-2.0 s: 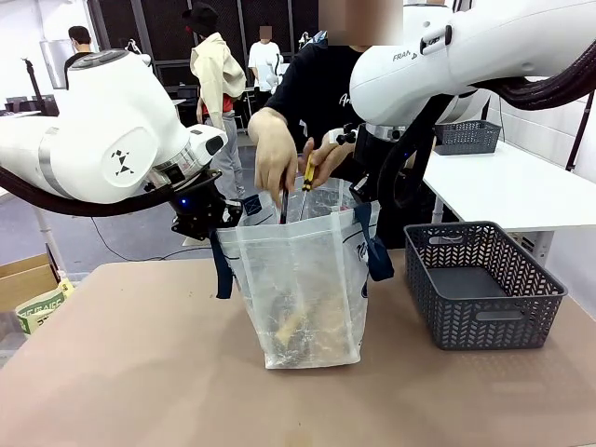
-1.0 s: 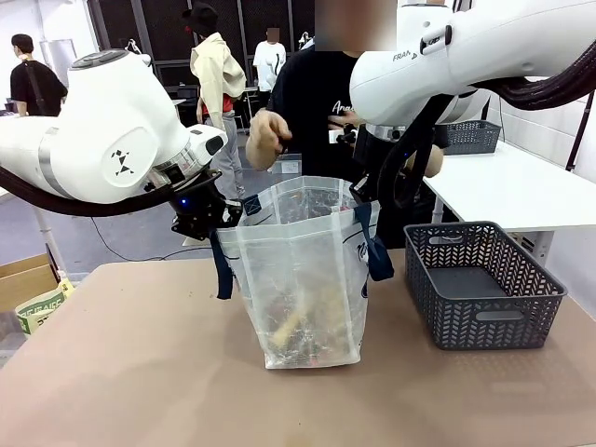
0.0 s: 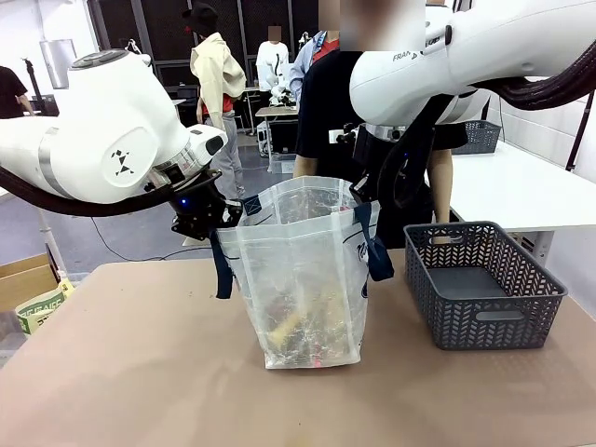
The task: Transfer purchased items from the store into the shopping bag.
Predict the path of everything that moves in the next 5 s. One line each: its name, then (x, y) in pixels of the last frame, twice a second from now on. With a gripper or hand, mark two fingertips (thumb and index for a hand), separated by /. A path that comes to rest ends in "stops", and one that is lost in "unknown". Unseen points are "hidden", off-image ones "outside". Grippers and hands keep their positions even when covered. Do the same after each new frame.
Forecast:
translucent shopping bag with navy handles: (302, 271) (302, 271) (302, 271) (303, 272) (304, 273) (305, 280) (305, 282) (306, 282) (308, 286) (309, 289) (309, 291)
dark gray plastic basket: (481, 286) (481, 286) (487, 258) (497, 213) (509, 176) (524, 176) (530, 176) stops
hand on the left: (312, 221)/(305, 234) (306, 222)/(297, 234) outside outside outside (397, 253)/(389, 265) (391, 254)/(384, 266) (382, 253)/(374, 265) (389, 254)/(382, 266) (397, 255)/(390, 267) (400, 255)/(394, 267)
hand on the right: (434, 230)/(440, 242) (431, 223)/(445, 239) (435, 204)/(448, 221) (445, 176)/(449, 193) (457, 154)/(455, 171) (477, 157)/(477, 173) (479, 154)/(477, 170) (426, 180)/(421, 190) outside outside (445, 123)/(447, 136)
robot's left gripper: (229, 247)/(229, 247) (229, 247)/(229, 247) (229, 247)/(229, 247) (231, 245)/(230, 245) (239, 248)/(239, 249) (253, 252)/(253, 253) (259, 249)/(259, 250) (266, 240)/(266, 240) (279, 241)/(279, 241) (288, 240)/(287, 241) (288, 242)/(288, 242)
robot's right gripper: (368, 223)/(368, 223) (368, 223)/(368, 223) (368, 223)/(368, 223) (367, 224)/(366, 224) (355, 224)/(355, 224) (337, 231)/(336, 231) (333, 233)/(333, 233) (319, 229)/(319, 229) (310, 225)/(309, 225) (305, 225)/(304, 225) (301, 225)/(301, 224)

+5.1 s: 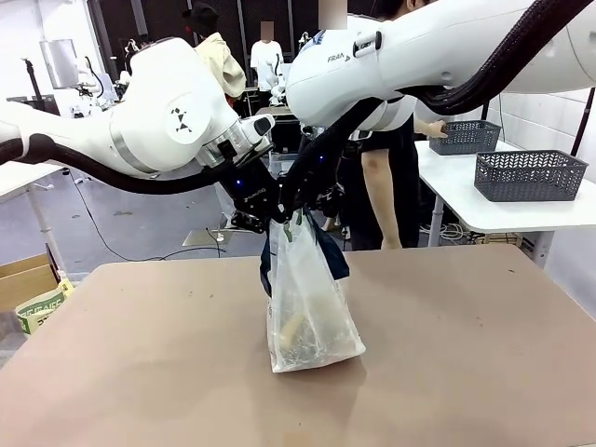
dark gray plastic basket: (465, 137) (461, 142) (481, 151) (486, 152) stops
hand on the left: (400, 255)/(394, 267) (394, 255)/(386, 267) (392, 254)/(384, 266) (394, 252)/(386, 265) (396, 250)/(388, 264) (393, 251)/(385, 264) (389, 251)/(381, 264) (399, 251)/(391, 264) (394, 255)/(386, 267) outside outside
hand on the right: (445, 123)/(447, 136) (455, 134)/(453, 144) (465, 142)/(463, 153) (461, 136)/(460, 147) (458, 131)/(456, 141) outside outside outside outside outside outside
robot's left gripper: (289, 242)/(289, 242) (298, 238)/(297, 239) (318, 228)/(299, 239) (325, 214)/(290, 239) (326, 199)/(290, 228) (332, 214)/(295, 242) (331, 230)/(299, 249) (322, 237)/(308, 246) (309, 242)/(308, 242) (303, 243)/(302, 244) (302, 243)/(300, 244)

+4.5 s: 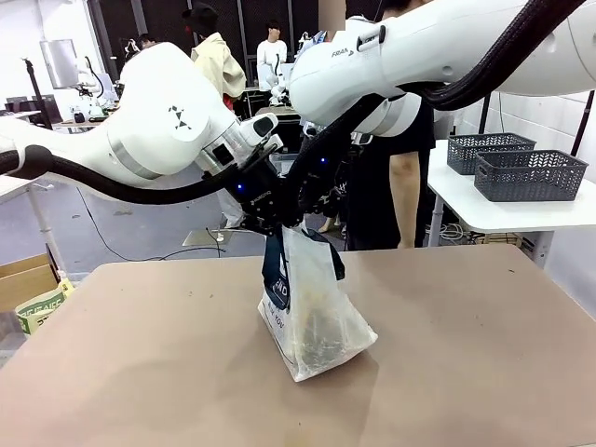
translucent shopping bag with navy handles: (314, 299) (313, 297) (312, 296) (311, 294) (311, 294) (311, 294) (311, 294) (310, 294) (296, 287) (249, 263) (198, 257)
robot's left gripper: (303, 243)/(302, 244) (302, 243)/(300, 244) (301, 245)/(300, 246) (301, 245)/(300, 246) (301, 245)/(300, 246) (301, 245)/(300, 246) (301, 245)/(300, 246) (301, 246)/(300, 246) (276, 236)/(275, 236) (234, 205)/(233, 205) (183, 195)/(182, 195)
robot's right gripper: (295, 227)/(294, 226) (296, 224)/(295, 224) (314, 209)/(292, 201) (341, 200)/(301, 181) (379, 195)/(341, 183) (414, 181)/(388, 185) (424, 174)/(401, 179) stops

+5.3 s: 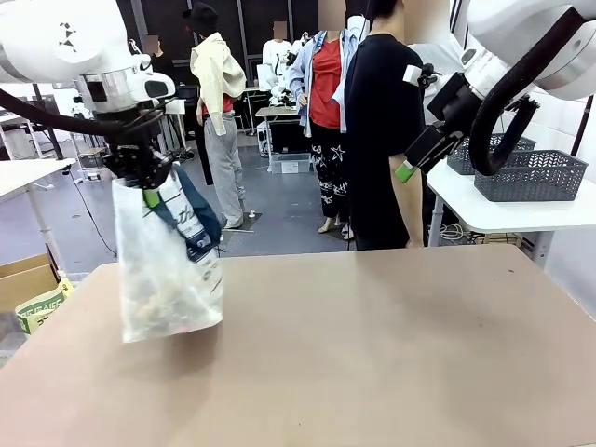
translucent shopping bag with navy handles: (168, 254) (156, 264) (152, 264) (122, 264) (92, 274) (90, 286) stops
robot's left gripper: (152, 206)/(151, 206) (141, 215)/(140, 215) (136, 219)/(135, 219) (105, 221)/(105, 221) (74, 233)/(73, 233) (73, 252)/(72, 252) (73, 249)/(72, 249) (74, 250)/(71, 248) (79, 251)/(61, 243) (79, 241)/(46, 229) (70, 225)/(36, 213)

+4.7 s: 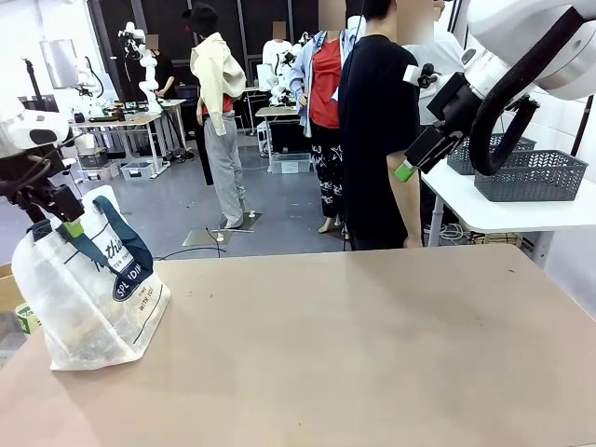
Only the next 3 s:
robot's left gripper: (76, 235)/(43, 223) (71, 214)/(39, 202) (109, 177)/(94, 162) (152, 171)/(153, 155) (161, 179)/(165, 161) stops

